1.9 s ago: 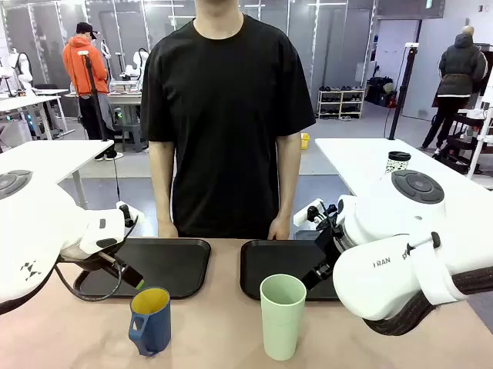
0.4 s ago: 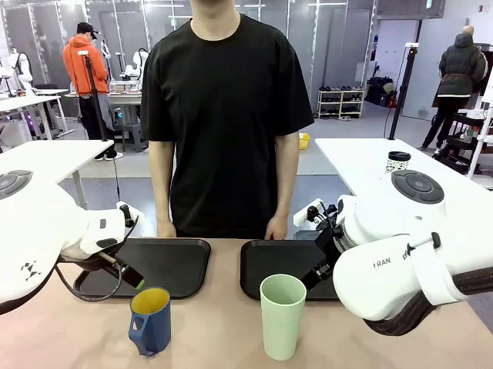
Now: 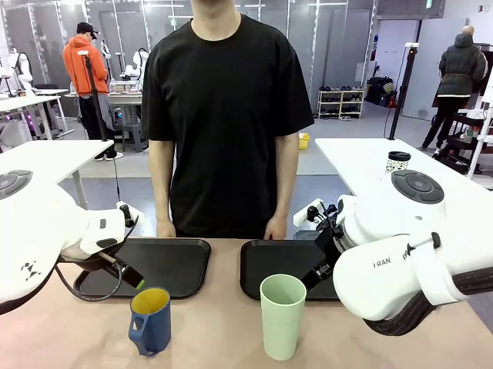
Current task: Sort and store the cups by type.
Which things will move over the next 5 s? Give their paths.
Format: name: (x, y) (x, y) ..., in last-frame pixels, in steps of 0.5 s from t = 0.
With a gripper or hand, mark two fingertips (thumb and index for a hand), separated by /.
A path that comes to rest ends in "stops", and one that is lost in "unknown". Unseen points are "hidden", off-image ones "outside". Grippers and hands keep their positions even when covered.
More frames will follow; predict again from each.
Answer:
hand on the left: (173, 244)/(166, 253) (173, 244)/(166, 253) (173, 244)/(166, 253) (173, 244)/(166, 253) (173, 244)/(166, 253) (173, 244)/(166, 253) (173, 244)/(166, 254) (171, 243)/(164, 252) (168, 239)/(161, 249) stops
hand on the right: (266, 239)/(273, 249) (267, 239)/(273, 249) (267, 239)/(273, 249) (266, 239)/(273, 249) (265, 239)/(272, 249) (264, 239)/(271, 248) (264, 239)/(271, 248) (250, 211)/(261, 221) (250, 191)/(274, 212) (248, 196)/(270, 220) (248, 202)/(268, 229)
robot's left gripper: (140, 284)/(115, 267) (135, 262)/(110, 245) (161, 244)/(133, 224) (157, 243)/(129, 223) (114, 234)/(84, 220) (96, 245)/(65, 238) stops
robot's right gripper: (332, 266)/(307, 285) (345, 236)/(317, 254) (353, 197)/(321, 218) (358, 200)/(327, 223) (393, 213)/(363, 234) (395, 237)/(366, 251) (393, 242)/(364, 254) stops

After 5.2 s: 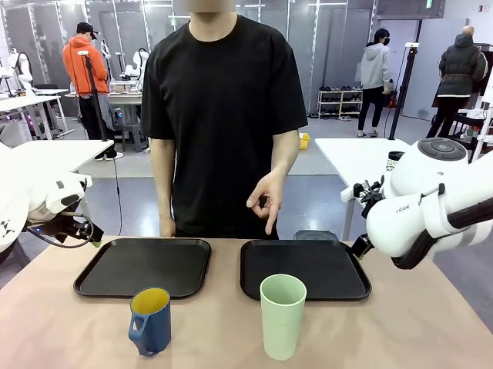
robot's right gripper: (385, 241)/(359, 256) (378, 233)/(372, 259) (375, 239)/(381, 267) (376, 239)/(382, 267) (376, 263)/(388, 293) (374, 285)/(389, 317) (359, 289)/(370, 320) (344, 289)/(348, 322) (330, 254)/(334, 288) (331, 261)/(336, 293) (331, 262)/(335, 294)

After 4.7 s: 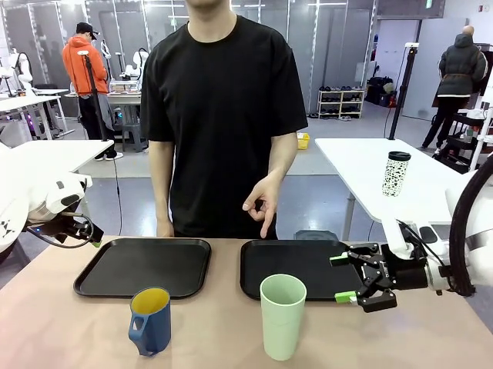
robot's right gripper: (330, 264)/(335, 296) (331, 261)/(335, 294) (326, 262)/(332, 292) (316, 269)/(326, 297) (303, 284)/(315, 313) (300, 297)/(313, 328) (292, 302)/(306, 334) (286, 304)/(299, 335) (279, 308)/(293, 339) (270, 309)/(284, 339) (264, 310)/(278, 340)

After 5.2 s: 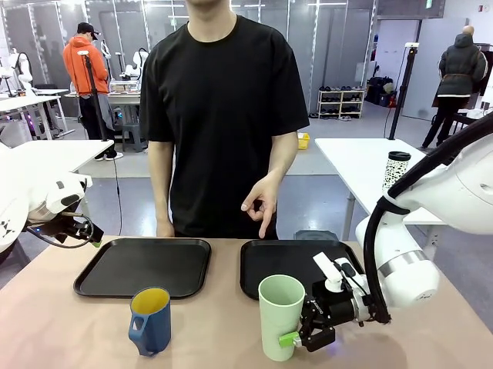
light green cup: (280, 317) (280, 317) (283, 307) (290, 279) (293, 277) (292, 277) (292, 277) (292, 277) (292, 277) (281, 272) (254, 261)
hand on the left: (173, 243)/(166, 252) (173, 243)/(166, 252) (173, 244)/(166, 254) (174, 246)/(166, 255) (176, 245)/(168, 254) (176, 243)/(169, 252) (165, 184)/(157, 185) (157, 140)/(144, 145) (168, 201)/(150, 228) (168, 203)/(151, 230) (175, 205)/(158, 231)
hand on the right: (243, 210)/(261, 238) (243, 211)/(261, 238) (266, 231)/(273, 235) (272, 241)/(278, 251) (272, 240)/(278, 250) (271, 240)/(277, 250) (271, 240)/(277, 250) (269, 239)/(276, 247) (265, 236)/(272, 242) (266, 234)/(271, 241) (270, 235)/(275, 244)
robot's right gripper: (263, 312)/(276, 340) (262, 315)/(271, 336) (268, 301)/(278, 327) (275, 273)/(284, 299) (277, 273)/(286, 299) (277, 273)/(286, 299) (277, 273)/(286, 299) (277, 273)/(286, 299) (277, 273)/(286, 299) (277, 273)/(285, 299) (249, 261)/(256, 284)

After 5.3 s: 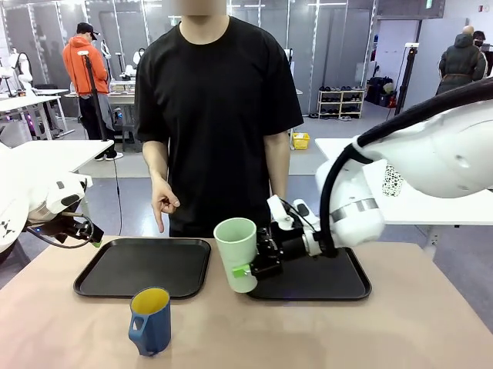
light green cup: (238, 254) (204, 240) (183, 237) (168, 238) (163, 243) stops
hand on the left: (179, 205)/(162, 232) (180, 207)/(163, 233) (180, 206)/(163, 233) (180, 207)/(163, 233) (179, 208)/(163, 234) (178, 213)/(164, 237) (177, 226)/(166, 242) (176, 237)/(169, 247) stops
robot's right gripper: (227, 252)/(231, 272) (196, 237)/(196, 255) (173, 230)/(168, 245) (164, 234)/(156, 249) (159, 241)/(151, 256) (159, 242)/(150, 257) (161, 242)/(152, 259) (165, 242)/(156, 259) (176, 246)/(168, 262) (195, 244)/(187, 261) (213, 241)/(206, 259)

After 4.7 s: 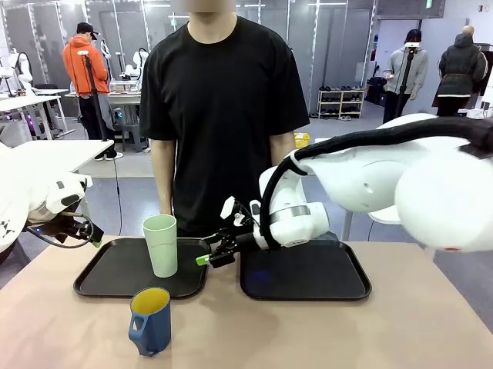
hand on the left: (176, 238)/(169, 248) (176, 238)/(169, 248) (176, 238)/(169, 248) (175, 237)/(169, 247) (167, 210)/(159, 217) (145, 122)/(130, 124) (178, 189)/(157, 224) (173, 205)/(152, 244) (172, 214)/(151, 253) (175, 217)/(152, 256) (177, 221)/(153, 259)
hand on the right: (276, 238)/(281, 247) (276, 238)/(282, 247) (277, 238)/(282, 247) (276, 238)/(282, 247) (275, 238)/(281, 247) (272, 239)/(279, 246) (268, 236)/(274, 242) (266, 234)/(270, 240) (269, 235)/(273, 242) (275, 237)/(281, 245) (281, 239)/(288, 248)
robot's left gripper: (98, 244)/(67, 238) (98, 244)/(67, 238) (98, 244)/(67, 238) (98, 244)/(67, 238) (98, 244)/(67, 238) (98, 244)/(67, 238) (98, 244)/(67, 238) (98, 244)/(67, 238) (98, 244)/(67, 238) (98, 244)/(67, 238) (78, 269)/(51, 255)
robot's right gripper: (205, 243)/(198, 261) (210, 243)/(203, 261) (209, 243)/(202, 261) (209, 243)/(202, 261) (241, 245)/(239, 268) (317, 239)/(321, 265) (372, 238)/(381, 265) (382, 247)/(391, 275) stops

